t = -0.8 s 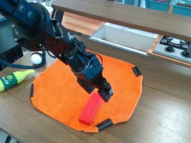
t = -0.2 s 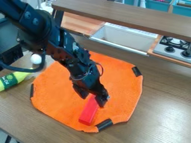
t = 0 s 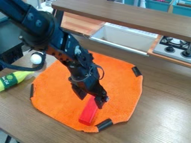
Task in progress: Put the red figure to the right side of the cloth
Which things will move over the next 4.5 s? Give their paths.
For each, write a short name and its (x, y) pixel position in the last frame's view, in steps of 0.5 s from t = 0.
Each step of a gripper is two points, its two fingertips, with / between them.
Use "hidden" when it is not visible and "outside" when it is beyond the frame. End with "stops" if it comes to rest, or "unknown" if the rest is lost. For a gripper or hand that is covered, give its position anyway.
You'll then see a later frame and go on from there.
red rectangular block: (90, 109) (90, 109) (90, 109) (93, 110) (107, 105) (128, 102) (149, 101) (159, 101) (161, 101) (161, 101)
black robot gripper: (82, 99)/(100, 108) (83, 103)/(101, 113) (84, 107)/(101, 116) (88, 107)/(101, 115) (102, 102)/(115, 109) (122, 100)/(136, 105) (142, 99)/(158, 104) (151, 98)/(171, 103) (150, 100)/(173, 106) (112, 80)/(133, 84)

